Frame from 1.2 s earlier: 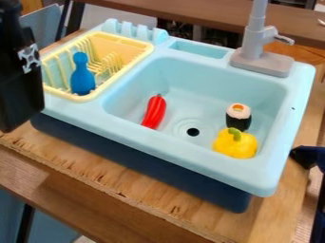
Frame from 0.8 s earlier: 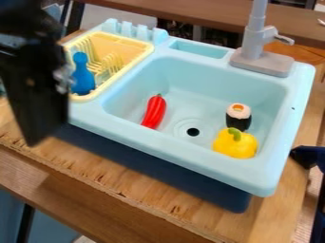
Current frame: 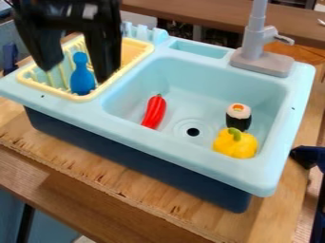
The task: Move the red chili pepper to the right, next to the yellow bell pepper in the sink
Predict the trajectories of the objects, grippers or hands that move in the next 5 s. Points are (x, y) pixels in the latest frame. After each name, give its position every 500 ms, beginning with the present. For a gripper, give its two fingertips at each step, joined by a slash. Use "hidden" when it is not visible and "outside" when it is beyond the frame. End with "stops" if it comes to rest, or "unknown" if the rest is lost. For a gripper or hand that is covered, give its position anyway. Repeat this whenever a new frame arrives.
red chili pepper: (154, 114) (154, 114) (154, 114) (154, 114) (154, 114) (154, 114) (155, 110) (160, 105) (186, 116) (190, 125) (193, 125)
black robot gripper: (46, 70)/(101, 83) (81, 81)/(127, 94) (114, 84)/(155, 98) (124, 101)/(164, 116) (129, 113)/(168, 128) (133, 121)/(166, 134) (138, 125)/(163, 134) (148, 123)/(166, 130) (172, 133)/(191, 141) (175, 138)/(195, 146) (173, 136)/(198, 146)

